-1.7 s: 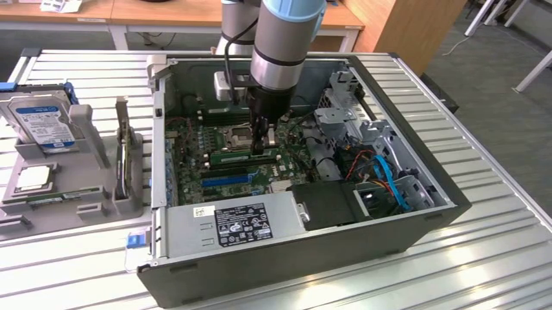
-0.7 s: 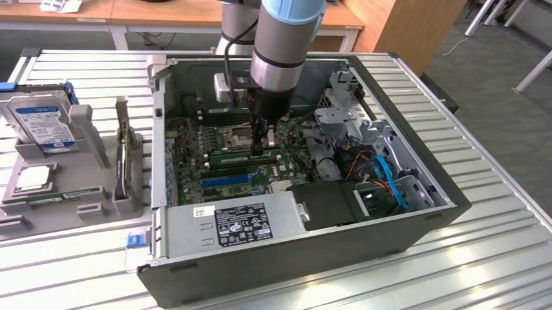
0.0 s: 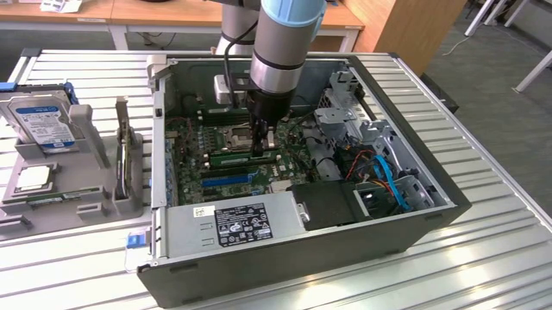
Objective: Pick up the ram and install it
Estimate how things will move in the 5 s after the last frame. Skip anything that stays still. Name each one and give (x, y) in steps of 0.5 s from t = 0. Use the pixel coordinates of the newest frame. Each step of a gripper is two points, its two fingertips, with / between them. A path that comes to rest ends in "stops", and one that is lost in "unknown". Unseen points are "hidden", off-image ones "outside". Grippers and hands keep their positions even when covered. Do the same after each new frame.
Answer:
black robot gripper: (257, 157)/(257, 154) (257, 157)/(257, 154) (257, 158)/(257, 152) (257, 156)/(257, 151) (258, 154)/(257, 149) (258, 150)/(258, 145) (259, 146)/(258, 141) (260, 142)/(259, 137) (261, 137)/(260, 132) (262, 132)/(261, 127) (263, 127)/(262, 122)

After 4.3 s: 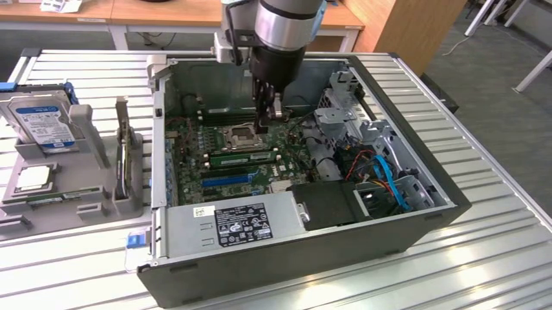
black robot gripper: (261, 133)/(260, 128) (262, 129)/(261, 124) (263, 124)/(262, 120) (264, 120)/(263, 115) (265, 116)/(264, 112) stops

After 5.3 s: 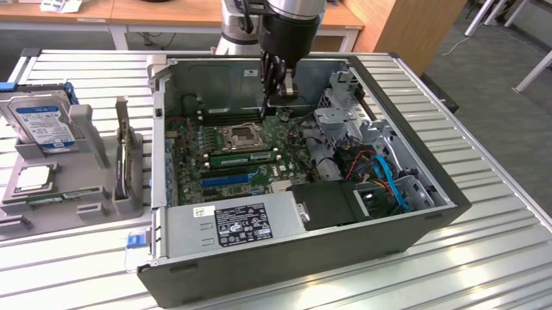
black robot gripper: (270, 115)/(269, 113) (275, 115)/(274, 112) (281, 115)/(280, 112) (283, 115)/(282, 112) (283, 115)/(282, 112) (283, 116)/(282, 113) (283, 117)/(282, 114) (282, 118)/(282, 116) (282, 120)/(281, 117) stops

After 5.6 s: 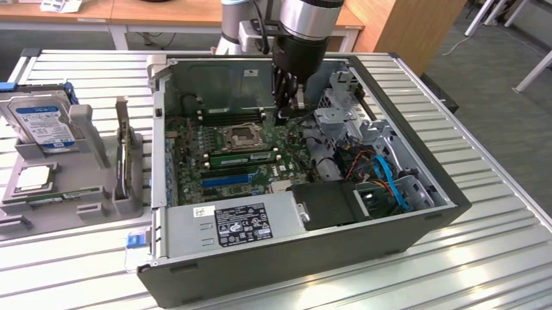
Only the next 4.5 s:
black robot gripper: (280, 126)/(279, 123) (280, 128)/(279, 125) (280, 130)/(279, 127) (279, 132)/(278, 130) (278, 134)/(278, 131) (278, 136)/(277, 133) (277, 138)/(277, 135) (277, 140)/(276, 137) stops

